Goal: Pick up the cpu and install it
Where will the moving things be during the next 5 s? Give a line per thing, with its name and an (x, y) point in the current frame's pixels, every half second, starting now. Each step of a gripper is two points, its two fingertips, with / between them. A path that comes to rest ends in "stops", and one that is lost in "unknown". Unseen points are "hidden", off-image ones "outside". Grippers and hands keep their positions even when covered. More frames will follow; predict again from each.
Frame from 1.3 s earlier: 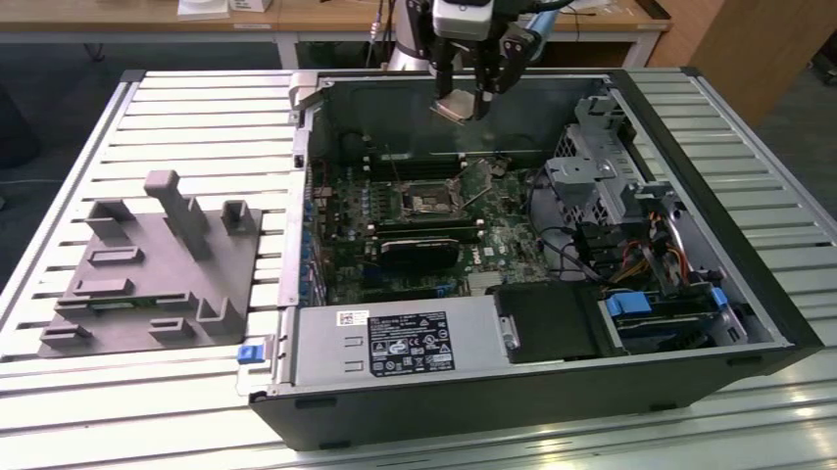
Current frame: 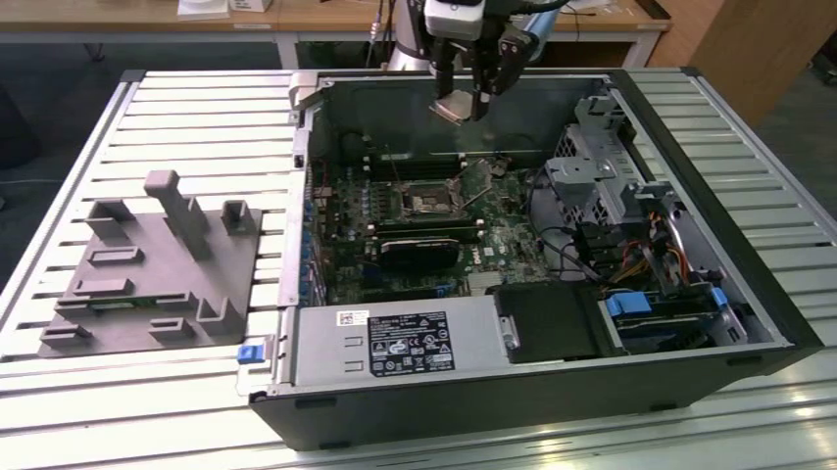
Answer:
gripper: (477, 141)/(445, 124) (474, 143)/(444, 125) (471, 144)/(443, 125) (469, 146)/(442, 126) (468, 147)/(442, 127) (467, 148)/(442, 127) (466, 148)/(442, 127) (465, 149)/(442, 127) (463, 150)/(441, 128) stops

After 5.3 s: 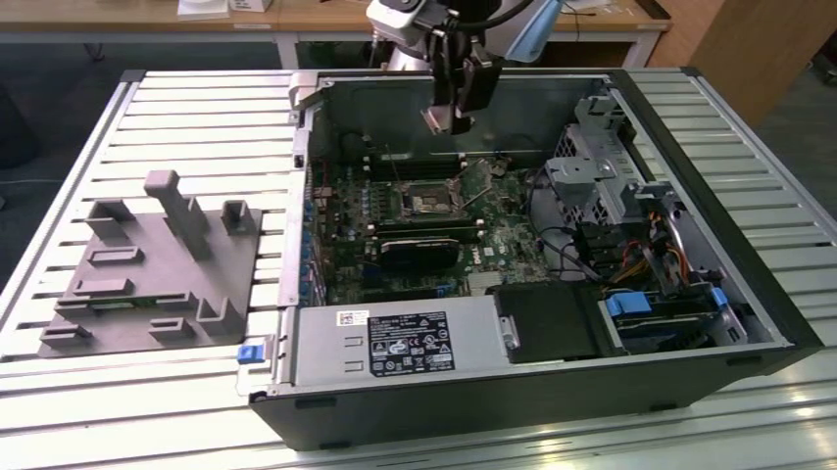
square silver CPU: (442, 119) (441, 122) (441, 125) (440, 129) (439, 132) (439, 135) (438, 138) (436, 144) (435, 149) (435, 153) (434, 158)
gripper: (459, 157)/(443, 133) (457, 160)/(443, 135) (457, 164)/(443, 140) (454, 168)/(443, 143) (452, 171)/(442, 147) (449, 170)/(440, 146) (448, 174)/(439, 150) (448, 179)/(439, 156) (447, 183)/(438, 160) (445, 187)/(438, 164) (444, 191)/(436, 168)

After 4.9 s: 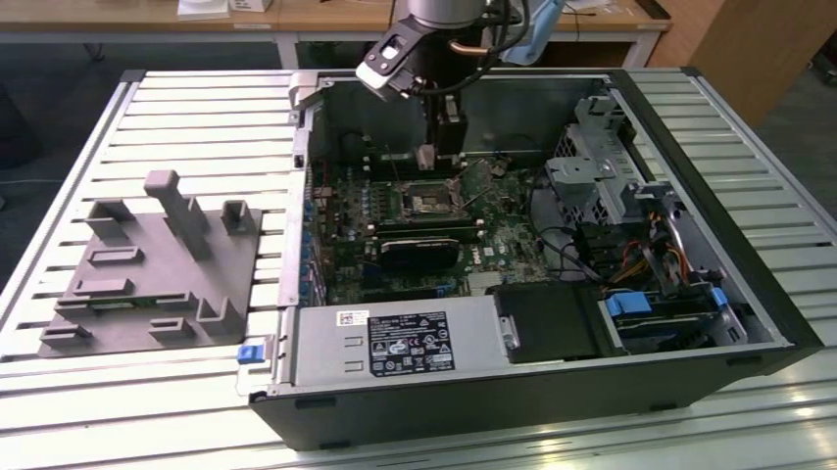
square silver CPU: (434, 157) (433, 161) (432, 166) (432, 170) (432, 172) (431, 175) (430, 179) (430, 183) (430, 186) stops
gripper: (444, 191)/(437, 167) (443, 195)/(436, 172) (442, 199)/(436, 176) (442, 204)/(435, 181) (441, 207)/(435, 185) (441, 209)/(434, 186) (441, 213)/(434, 190) (440, 217)/(434, 194) stops

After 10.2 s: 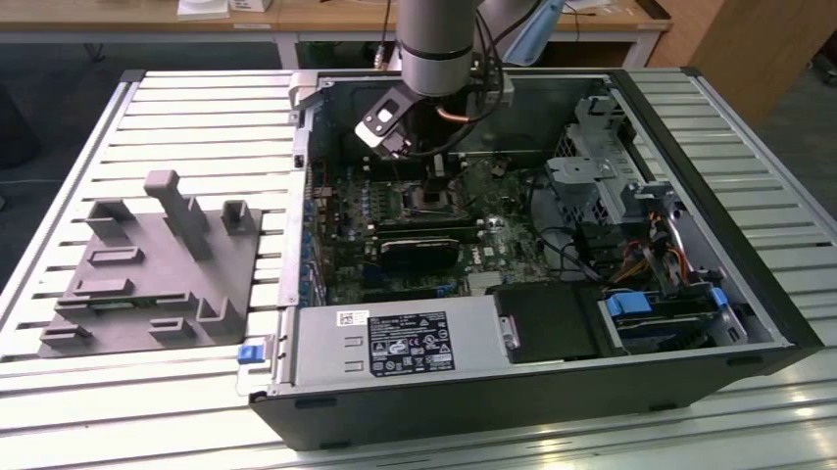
gripper: (436, 222)/(432, 205) (435, 216)/(433, 210) (434, 211)/(434, 211) (434, 210)/(434, 209) (434, 208)/(434, 208) (435, 206)/(434, 205) (435, 204)/(435, 204) (434, 201)/(434, 201) (435, 192)/(435, 192) (436, 181)/(435, 180) (436, 178)/(436, 178)

